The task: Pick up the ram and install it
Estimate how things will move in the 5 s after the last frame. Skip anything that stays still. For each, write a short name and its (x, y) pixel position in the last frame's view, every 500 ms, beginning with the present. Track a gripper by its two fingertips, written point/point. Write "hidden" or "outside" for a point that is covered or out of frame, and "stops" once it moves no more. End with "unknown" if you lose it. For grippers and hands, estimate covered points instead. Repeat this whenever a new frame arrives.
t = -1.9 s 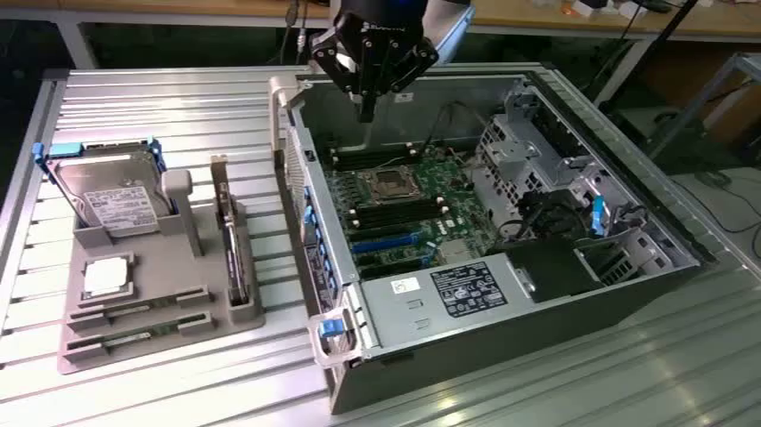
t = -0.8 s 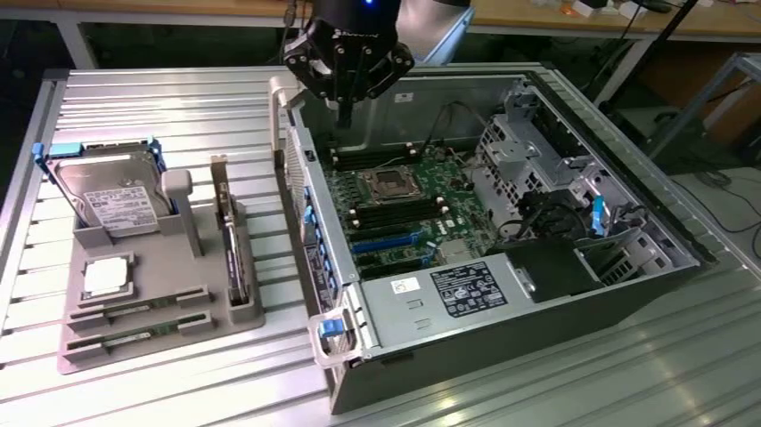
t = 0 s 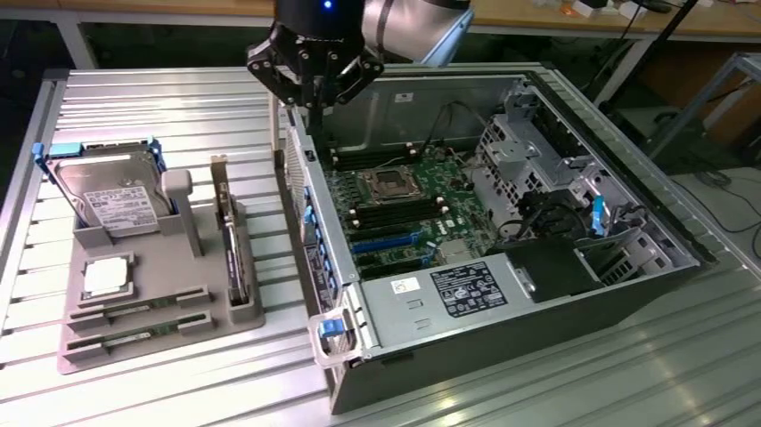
gripper: (318, 128)/(318, 128) (286, 135)/(286, 135) (264, 146)/(264, 146) (246, 161)/(246, 161) (228, 178)/(228, 178) (206, 196)/(206, 196) (180, 217)/(180, 217) (154, 240)/(154, 240) (138, 259)/(138, 259) (135, 254)/(135, 254) (135, 254)/(135, 254)

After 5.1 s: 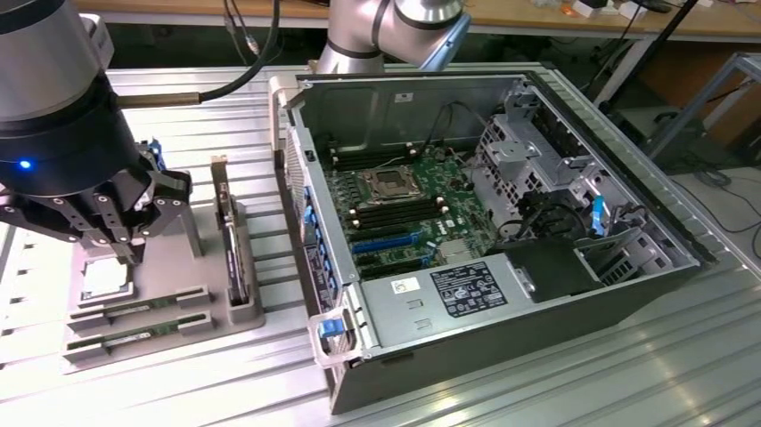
gripper: (135, 254)/(135, 254) (135, 254)/(135, 254) (139, 254)/(130, 255) (153, 249)/(113, 259) (152, 248)/(112, 261) (151, 247)/(113, 264) (150, 247)/(113, 267) (148, 247)/(114, 269) (145, 246)/(115, 272) (144, 247)/(117, 275) (142, 249)/(120, 278)

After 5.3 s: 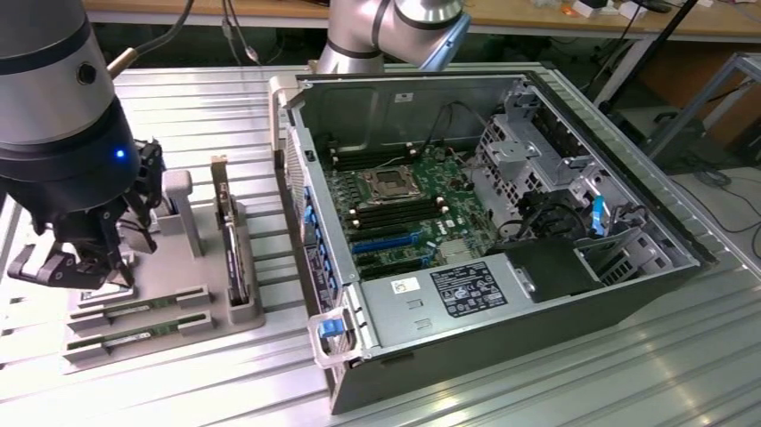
gripper: (141, 249)/(121, 279) (139, 251)/(123, 281) (137, 253)/(126, 284) (136, 254)/(129, 285) (135, 254)/(131, 285) (137, 256)/(132, 287) (140, 263)/(136, 293) (141, 269)/(137, 299) (141, 275)/(137, 305) (142, 282)/(139, 311) (144, 288)/(141, 317)

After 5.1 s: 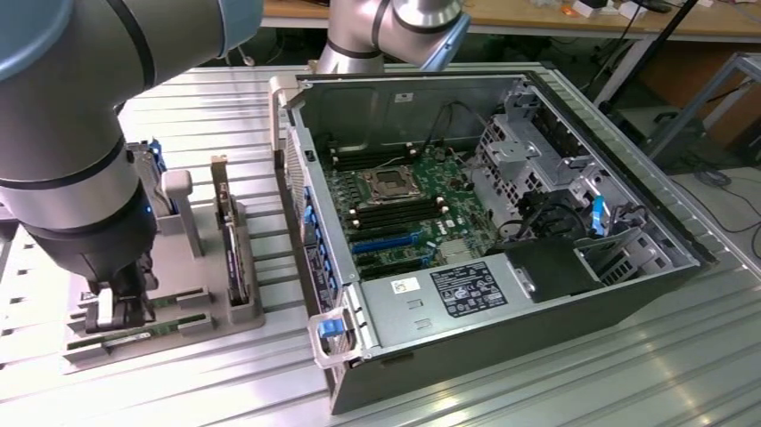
gripper: (144, 289)/(141, 318) (148, 297)/(145, 325) (148, 305)/(147, 333) (147, 311)/(148, 339) (149, 316)/(150, 342) (150, 318)/(151, 343) (150, 321)/(151, 340) (151, 328)/(151, 334) (151, 329)/(151, 332) stops

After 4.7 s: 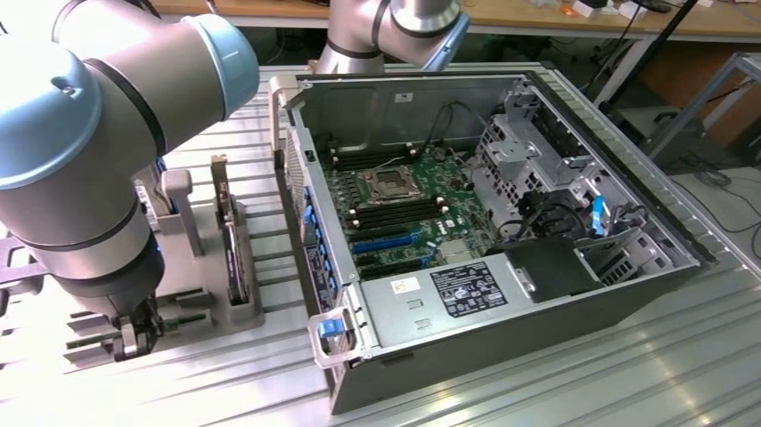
green RAM stick: (139, 333) (132, 325) (122, 311) (112, 298) (101, 271) (91, 244) (81, 217) (86, 207) (119, 202) (159, 198) (199, 194)
gripper: (150, 328)/(150, 332) (144, 320)/(144, 323) (138, 309)/(138, 312) (128, 292)/(128, 296) (120, 272)/(120, 275) (112, 248)/(112, 251) (102, 212)/(102, 216) (100, 204)/(100, 207) (127, 200)/(127, 204) (173, 195)/(174, 198) (214, 191)/(215, 194)

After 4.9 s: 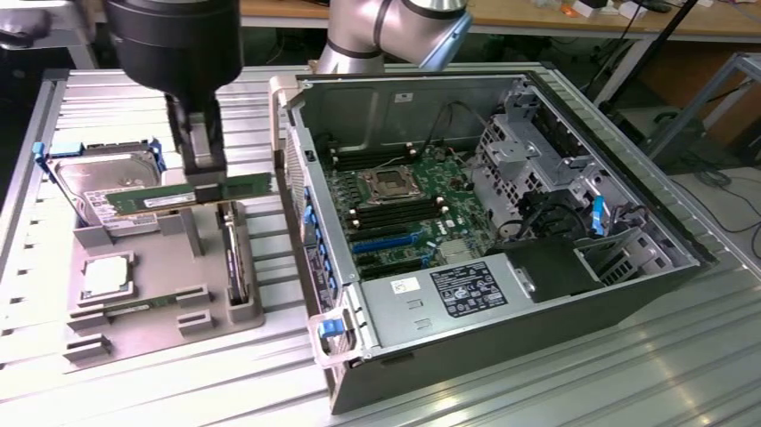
green RAM stick: (191, 195) (227, 191) (261, 187) (291, 183) (322, 179) (352, 176) (378, 172) (404, 169) (422, 167) (429, 164) (428, 160)
gripper: (209, 191)/(210, 194) (240, 188)/(241, 191) (280, 183)/(281, 186) (306, 180)/(307, 183) (335, 177)/(336, 180) (358, 174)/(359, 177) (380, 172)/(382, 175) (412, 169)/(413, 171) (431, 166)/(433, 169) (433, 160)/(434, 162) (433, 159)/(435, 162)

